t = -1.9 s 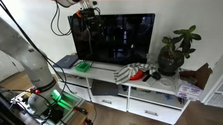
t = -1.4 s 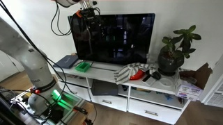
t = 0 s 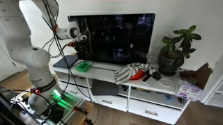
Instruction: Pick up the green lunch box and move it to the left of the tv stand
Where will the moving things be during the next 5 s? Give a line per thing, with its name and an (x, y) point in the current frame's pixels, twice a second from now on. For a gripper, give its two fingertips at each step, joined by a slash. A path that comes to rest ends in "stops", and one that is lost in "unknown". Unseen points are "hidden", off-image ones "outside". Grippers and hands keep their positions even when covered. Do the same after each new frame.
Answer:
green lunch box: (83, 67) (83, 67) (83, 67) (83, 67) (83, 67) (83, 67) (83, 67) (83, 67) (83, 67) (84, 65) (89, 64)
gripper: (87, 55)/(81, 54) (86, 57)/(80, 56) (86, 57)/(80, 56) (85, 62)/(80, 61) (84, 64)/(79, 64) (85, 65)/(80, 64) (85, 66)/(81, 65) (84, 66)/(82, 66) (83, 66)/(82, 66) (84, 65)/(83, 65) (87, 62)/(86, 62)

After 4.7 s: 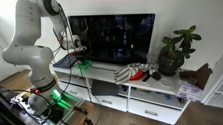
green lunch box: (85, 65) (91, 63) (96, 62) (98, 62) (99, 62) (103, 65) (105, 68) (107, 72) (109, 72) (112, 74) (112, 74)
gripper: (84, 64)/(83, 64) (89, 60)/(88, 60) (97, 60)/(96, 60) (98, 60)/(97, 61) (99, 61)/(98, 61) (104, 64)/(103, 64) (105, 69)/(104, 69) (107, 71)/(106, 71) (110, 71)/(109, 71) (112, 72)/(111, 72) (114, 72)/(113, 72)

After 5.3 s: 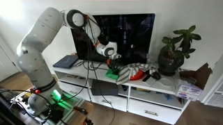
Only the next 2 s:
gripper: (114, 72)/(113, 72) (114, 72)/(111, 72) (114, 70)/(108, 69) (113, 66)/(106, 65) (111, 61)/(104, 61)

